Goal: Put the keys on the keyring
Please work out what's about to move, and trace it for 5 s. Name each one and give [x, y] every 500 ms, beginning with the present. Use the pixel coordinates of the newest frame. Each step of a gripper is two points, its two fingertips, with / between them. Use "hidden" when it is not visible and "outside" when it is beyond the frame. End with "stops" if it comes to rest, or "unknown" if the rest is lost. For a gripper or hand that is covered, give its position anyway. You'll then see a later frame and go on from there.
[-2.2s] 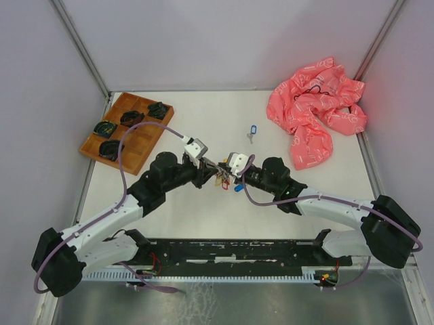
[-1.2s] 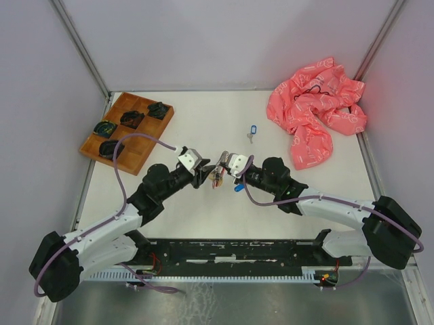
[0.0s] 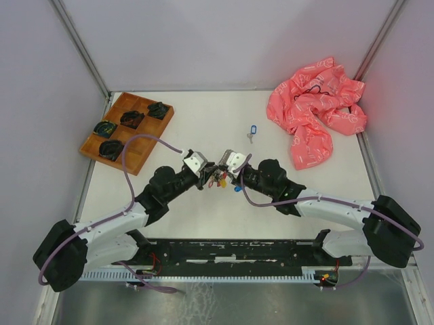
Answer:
large keyring with tagged keys: [220, 171] [218, 185] [219, 193] [219, 194] [219, 195] [220, 196] [220, 197] [221, 198] stops
robot's left gripper: [215, 163]/[217, 166] [216, 181]/[216, 181] [213, 196]/[215, 199] [214, 200]/[217, 204] [218, 198]/[220, 201] stops
robot's right gripper: [218, 167]/[218, 167] [218, 182]/[218, 182] [220, 194]/[220, 194] [220, 199]/[220, 199] [220, 199]/[220, 199] [220, 197]/[220, 197] [221, 199]/[221, 199] [223, 201]/[223, 200] [227, 199]/[228, 194] [226, 204]/[226, 201] [221, 200]/[222, 198]

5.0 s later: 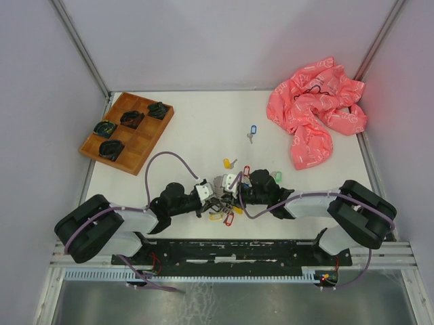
large keyring with tagged keys: [223, 199] [222, 198] [220, 194] [222, 192] [224, 190] [224, 189] [224, 188] [223, 187] [222, 187] [221, 187] [217, 187]
robot's left gripper: [220, 201]/[220, 201] [220, 199]/[220, 199] [220, 194]/[220, 194] [219, 186]/[220, 187] [215, 188]/[218, 191] [221, 189]/[223, 192] [222, 188]/[223, 189] [224, 186]/[224, 187] [225, 188]/[225, 188] [222, 188]/[222, 188] [216, 186]/[216, 186]
robot's right gripper: [221, 200]/[221, 198] [220, 197]/[220, 196] [219, 192]/[219, 192] [221, 190]/[221, 190] [224, 187]/[224, 187] [225, 186]/[225, 186] [225, 184]/[225, 184] [224, 184]/[224, 184] [225, 186]/[225, 186] [229, 183]/[230, 181] [238, 181]/[241, 177]

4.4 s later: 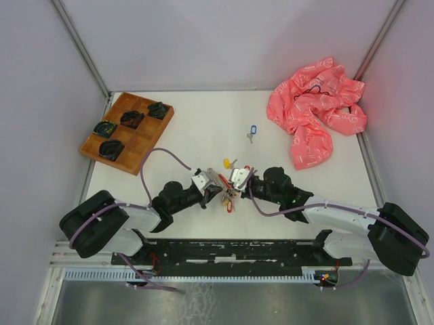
key with blue tag: hidden [244, 186] [244, 186] [244, 186] [244, 186] [244, 185] [242, 188] [243, 195] stops
robot's left gripper: [222, 188]/[222, 188] [217, 185]/[217, 185] [213, 188]/[213, 188] [213, 188]/[213, 188] [213, 188]/[213, 188] [214, 190]/[214, 190] [217, 190]/[217, 190] stops
robot's right gripper: [228, 183]/[229, 181] [237, 183]/[240, 179] [250, 182]/[253, 180] [248, 181]/[250, 180] [248, 183]/[249, 182] [250, 184]/[250, 184] [246, 183]/[246, 183] [245, 188]/[245, 188] [247, 196]/[248, 195] stops

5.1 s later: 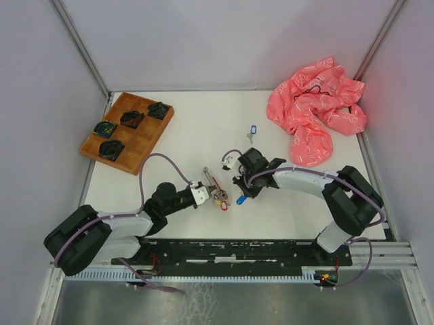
key with blue tag: [241, 198] [243, 192] [244, 188] [240, 193] hidden hidden hidden hidden hidden hidden hidden
robot's left gripper: [217, 187]/[217, 187] [217, 187]/[217, 187] [219, 191]/[219, 191] [223, 191]/[223, 191] stops
robot's right gripper: [246, 195]/[246, 194] [246, 188]/[246, 188] [242, 183]/[242, 183] [238, 189]/[238, 189] [232, 189]/[232, 189] [229, 192]/[229, 192] stops

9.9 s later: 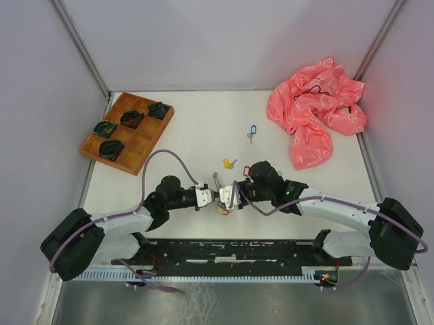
robot's left gripper: [222, 194]/[222, 194] [222, 195]/[222, 195] [222, 195]/[222, 195] [222, 196]/[222, 196] [223, 196]/[223, 196] [223, 194]/[223, 194] [223, 194]/[223, 194] [223, 194]/[223, 194] [224, 189]/[226, 195] [225, 186]/[226, 190] [228, 187]/[228, 187]

